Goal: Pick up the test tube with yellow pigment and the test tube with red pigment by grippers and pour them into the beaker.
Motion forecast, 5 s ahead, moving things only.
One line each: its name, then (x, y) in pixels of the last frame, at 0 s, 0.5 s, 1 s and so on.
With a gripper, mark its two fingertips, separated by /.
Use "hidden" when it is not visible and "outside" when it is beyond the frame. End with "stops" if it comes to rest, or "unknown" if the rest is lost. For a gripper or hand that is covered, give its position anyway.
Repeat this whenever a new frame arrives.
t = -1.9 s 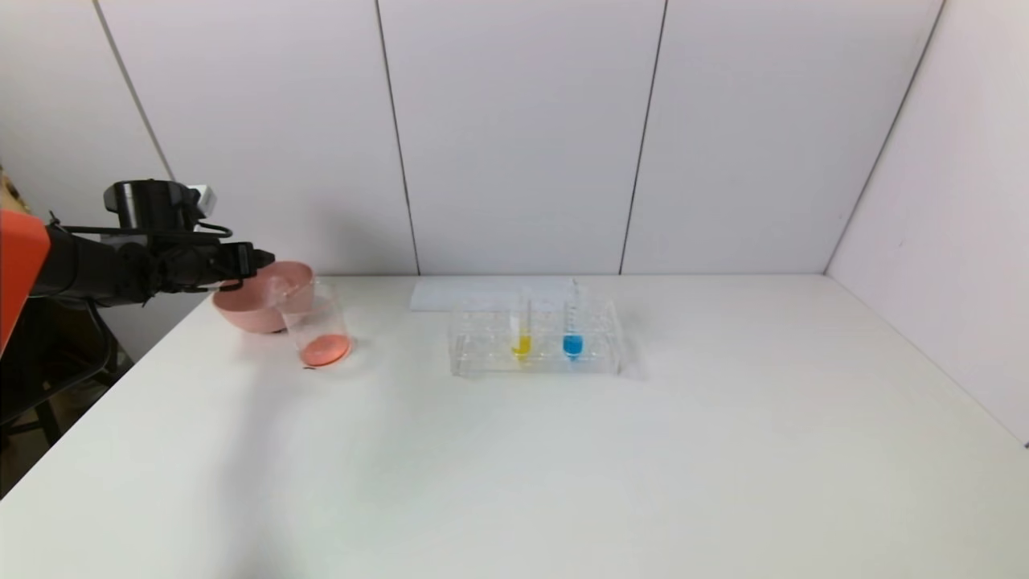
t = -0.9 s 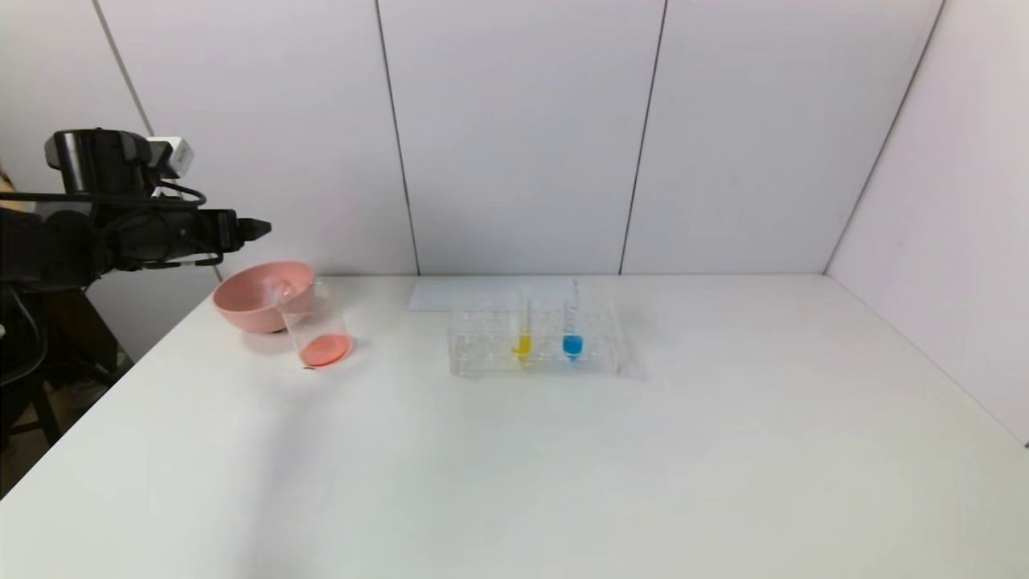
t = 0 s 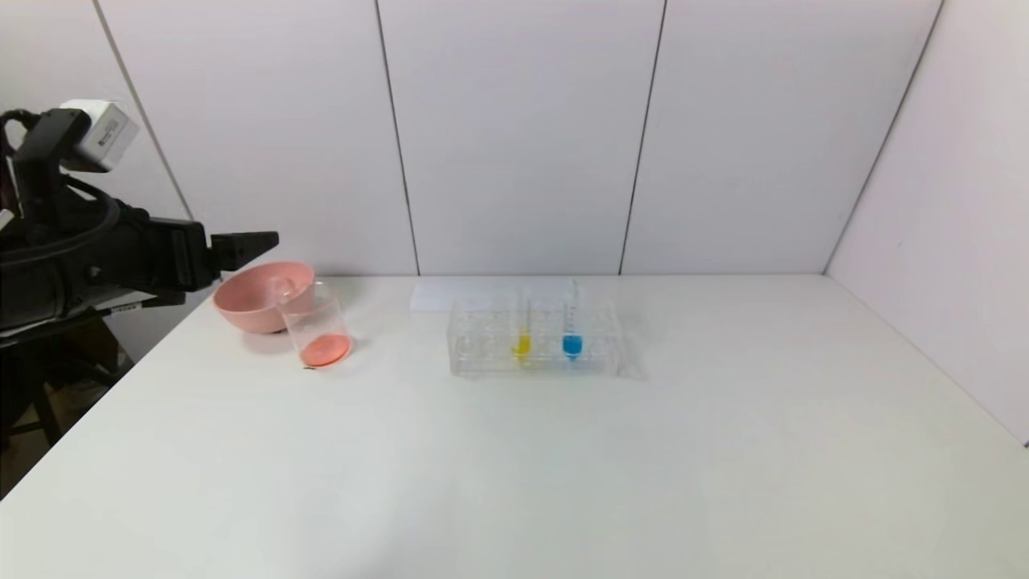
robot's left gripper: (176, 232)/(264, 240) (182, 270)/(270, 289) (238, 287)/(319, 319) (322, 296)/(396, 332) (398, 294)/(464, 324) (443, 299)/(505, 326) (460, 309)/(519, 335) (476, 293)/(533, 315) (479, 297)/(534, 316) (483, 294)/(537, 313) (489, 294)/(543, 313)

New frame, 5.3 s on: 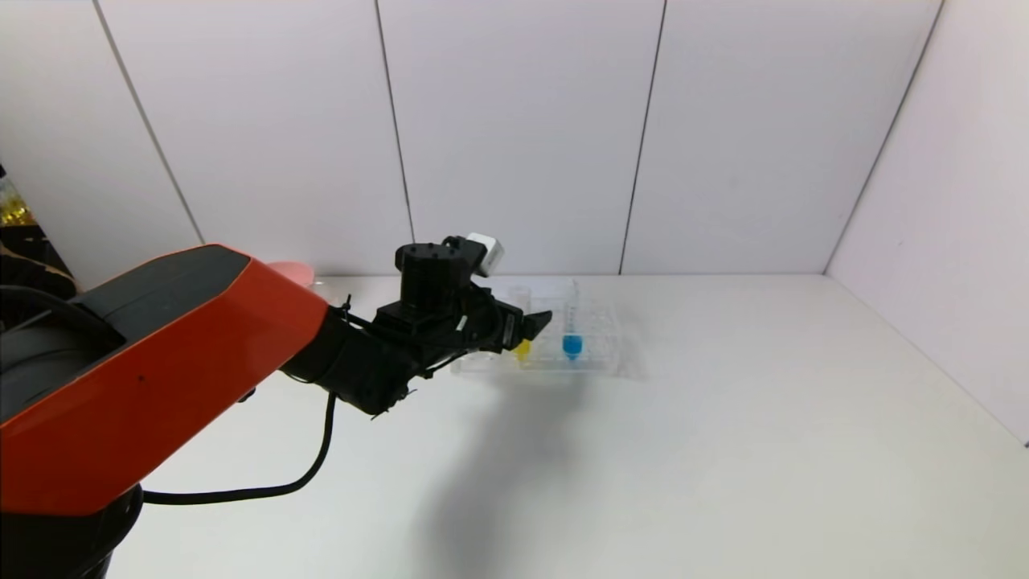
test tube with yellow pigment: (523, 325) (523, 325) (523, 325) (523, 324) (524, 313) (525, 301) (515, 286) (504, 271) (491, 253) (450, 232) (405, 228)
robot's left gripper: (494, 295)/(548, 315) (499, 299)/(551, 319) (520, 308)/(538, 314) (525, 310)/(538, 315) (528, 303)/(541, 308) (530, 284)/(544, 289) (529, 264)/(544, 269) (517, 246)/(533, 250) (488, 228)/(505, 233) (446, 211)/(464, 215) (389, 204)/(406, 207)

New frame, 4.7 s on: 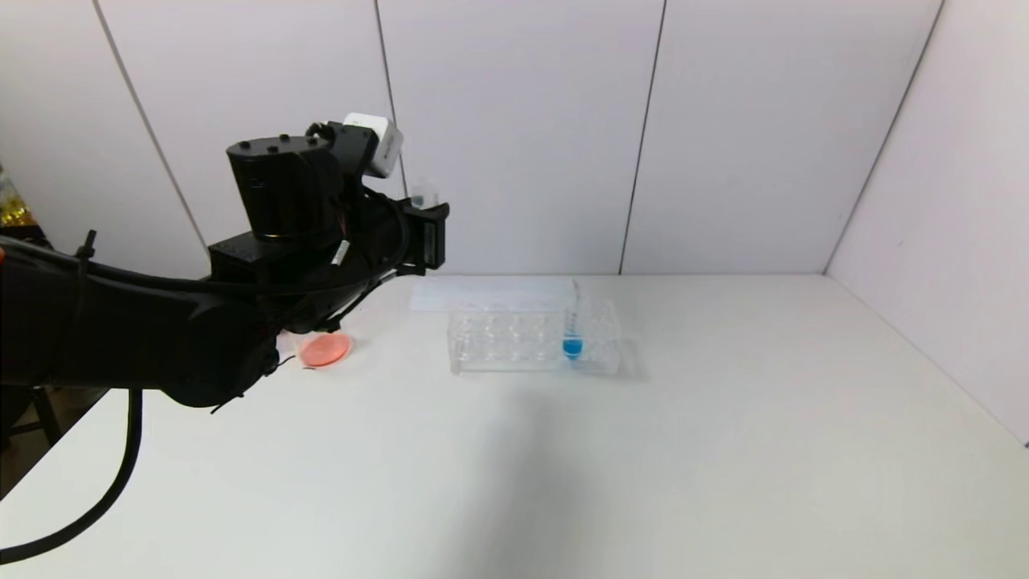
test tube with yellow pigment: (428, 227) (384, 229) (339, 234) (280, 241) (237, 246) (222, 249) (218, 255) (222, 263) (221, 273) (207, 287) (201, 286)
robot's left gripper: (420, 205)/(437, 208) (373, 207)/(390, 209) (328, 214)/(345, 216) (265, 223)/(284, 224) (217, 232)/(236, 232) (204, 229)/(224, 228) (206, 241)/(225, 242) (210, 249)/(230, 251) (218, 259)/(236, 262) (209, 272)/(225, 278) (201, 268)/(217, 275)

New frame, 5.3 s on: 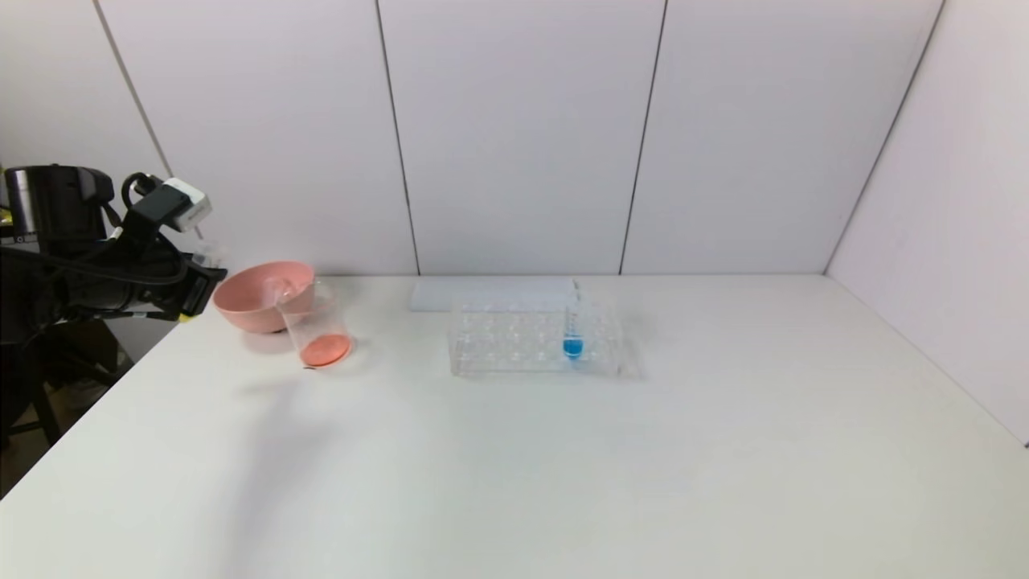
test tube with yellow pigment: (199, 283) (206, 284) (216, 285) (226, 283) (232, 281) (235, 284) (237, 286) (240, 285) (246, 284) (245, 280) (241, 274)
robot's left gripper: (205, 264)/(220, 272) (217, 265)/(231, 275) (234, 265)/(245, 276) (237, 264)/(247, 276) (245, 270)/(252, 282) (249, 271)/(255, 284) stops

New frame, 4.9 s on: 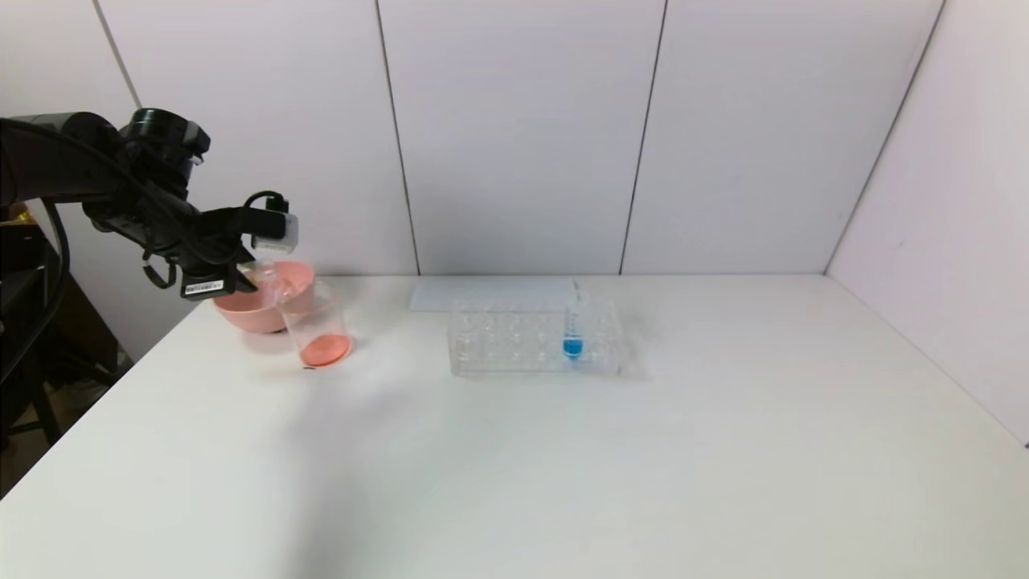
test tube with yellow pigment: (241, 275) (241, 271) (241, 267) (248, 264) (248, 264) (250, 263) (253, 262) stops

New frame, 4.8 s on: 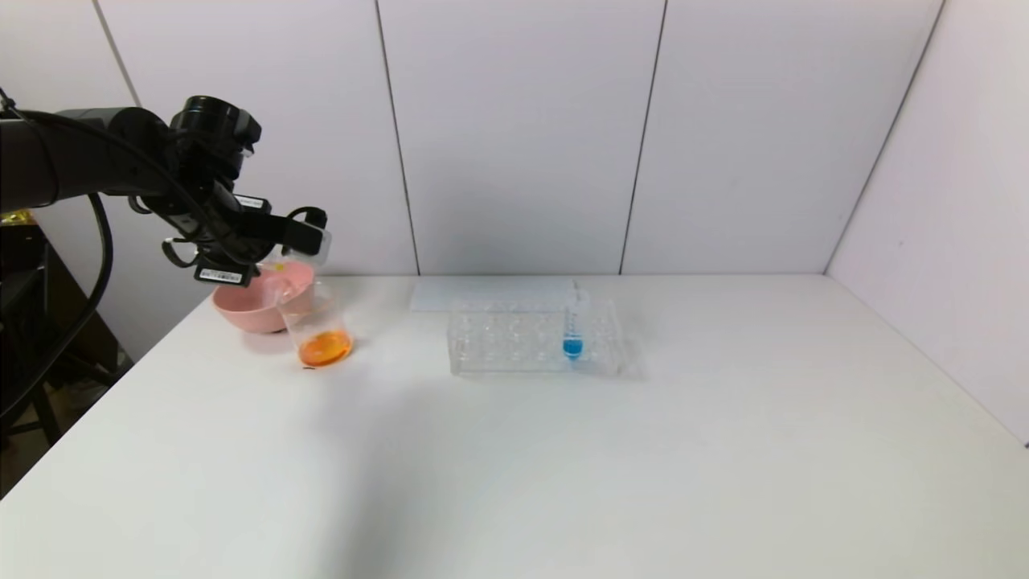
test tube with yellow pigment: (259, 259) (257, 257) (251, 257) (248, 253) (245, 241) (243, 234) (247, 231) (251, 228) (256, 234) (260, 251) (264, 268)
robot's left gripper: (260, 254)/(256, 269) (258, 252)/(254, 268) (258, 253)/(254, 268) (249, 246)/(246, 262) (252, 234)/(255, 250) (254, 223)/(262, 236) (260, 194)/(275, 203) (253, 190)/(270, 193) (244, 203)/(261, 202) (243, 237)/(258, 234) (250, 249)/(264, 246)

